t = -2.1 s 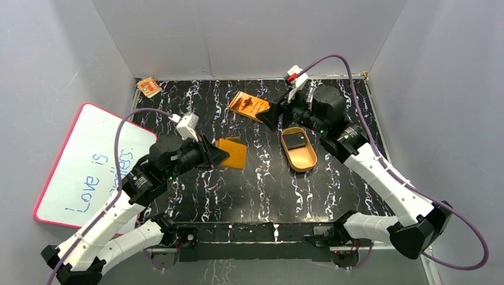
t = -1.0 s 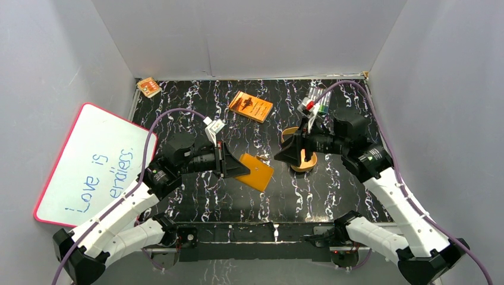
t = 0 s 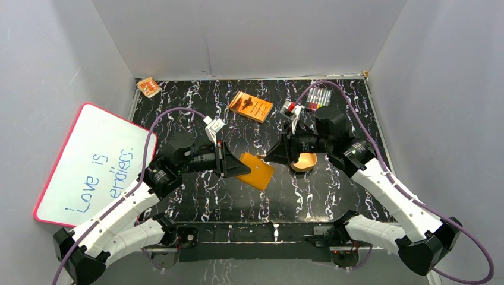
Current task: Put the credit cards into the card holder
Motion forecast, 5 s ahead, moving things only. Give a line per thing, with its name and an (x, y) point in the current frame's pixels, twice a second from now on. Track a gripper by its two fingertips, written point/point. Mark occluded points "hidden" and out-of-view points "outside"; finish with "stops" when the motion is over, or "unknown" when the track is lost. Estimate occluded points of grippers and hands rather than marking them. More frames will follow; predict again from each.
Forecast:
robot's left gripper: (249, 169)/(251, 170) (249, 169)/(251, 170) (249, 169)/(251, 170) (248, 166)/(250, 166) (249, 162)/(251, 162) (247, 162)/(249, 162) (247, 162)/(249, 162) (247, 162)/(249, 162) (246, 163)/(249, 162) (246, 164)/(248, 163) (248, 159)/(250, 159)

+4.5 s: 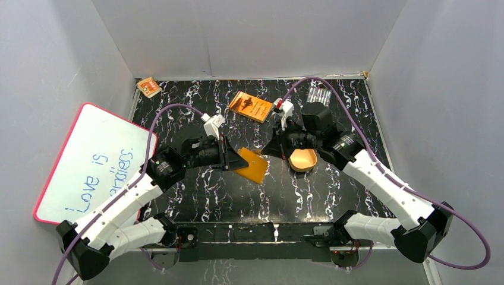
robot's right gripper: (261, 151)/(261, 151) (262, 153)/(262, 153) (261, 156)/(261, 156) (259, 155)/(259, 155) (260, 153)/(260, 153) (260, 153)/(260, 153) (259, 154)/(259, 154) (258, 155)/(258, 155) (257, 157)/(257, 157) stops

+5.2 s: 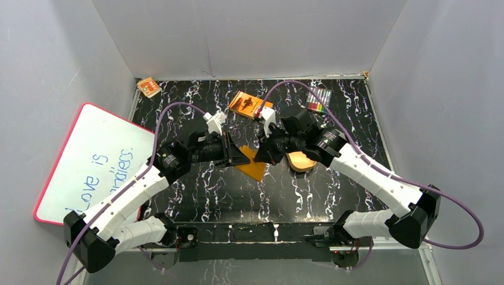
orange card holder: (250, 163) (250, 163) (250, 165) (248, 165) (247, 166) (244, 164) (244, 166) (245, 180) (244, 184) (242, 174) (240, 163)
robot's left gripper: (249, 161)/(251, 160) (248, 161)/(251, 160) (248, 162)/(250, 161) (247, 162)/(249, 161) (246, 164)/(248, 163) (244, 162)/(246, 162) (240, 162)/(242, 163) (238, 180)/(239, 182) (239, 180)/(239, 182) (238, 180)/(238, 182) (231, 158)/(234, 171)
robot's right gripper: (254, 160)/(254, 160) (253, 160)/(253, 160) (252, 161)/(252, 161) (251, 162)/(251, 162) (248, 165)/(248, 165) (243, 170)/(247, 167) (249, 183)/(256, 167) (261, 188)/(268, 170) (252, 188)/(255, 174) (248, 188)/(248, 186) (249, 169)/(249, 168)

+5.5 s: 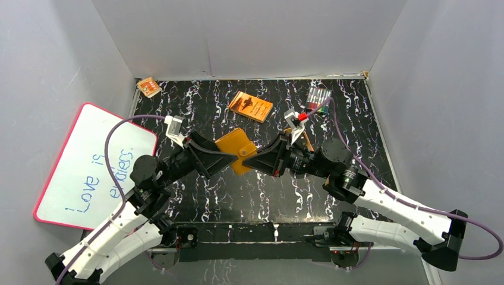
orange card holder: (238, 151) (239, 150) (240, 150) (242, 155) (245, 160) (246, 163) (247, 163) (246, 163) (242, 163) (240, 164) (248, 162)
robot's left gripper: (236, 146)/(238, 155) (240, 149)/(239, 155) (239, 153)/(239, 154) (243, 159)/(243, 160) (242, 157)/(241, 165) (241, 157)/(240, 162) (242, 158)/(242, 163) (244, 162)/(244, 163) (238, 162)/(238, 163) (234, 172)/(236, 171) (251, 160)/(253, 159)
robot's right gripper: (243, 159)/(243, 158) (245, 157)/(245, 157) (243, 158)/(244, 157) (244, 165)/(245, 162) (246, 166)/(246, 165) (245, 171)/(246, 170) (246, 169)/(246, 169) (245, 169)/(245, 168) (256, 178)/(260, 173) (281, 162)/(293, 158) (282, 154)/(302, 151)

